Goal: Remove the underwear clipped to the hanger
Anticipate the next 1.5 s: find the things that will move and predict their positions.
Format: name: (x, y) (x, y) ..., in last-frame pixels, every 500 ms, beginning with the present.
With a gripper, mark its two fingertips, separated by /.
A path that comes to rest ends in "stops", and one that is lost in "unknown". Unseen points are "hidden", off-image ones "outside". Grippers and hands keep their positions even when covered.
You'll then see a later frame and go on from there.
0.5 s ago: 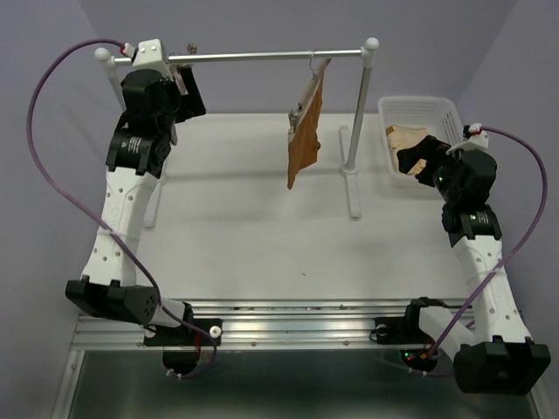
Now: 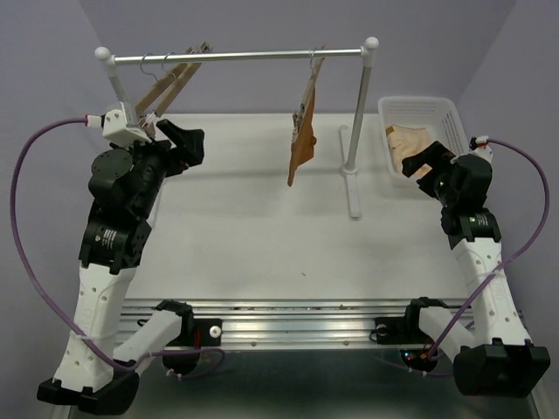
robot's left gripper: (173, 139)/(203, 130) (216, 156)/(245, 150) (211, 144)/(242, 137) (220, 153)/(249, 145)
robot's right gripper: (406, 159)/(430, 177) (390, 146)/(407, 162) (385, 135)/(399, 149) (396, 159)/(417, 178)

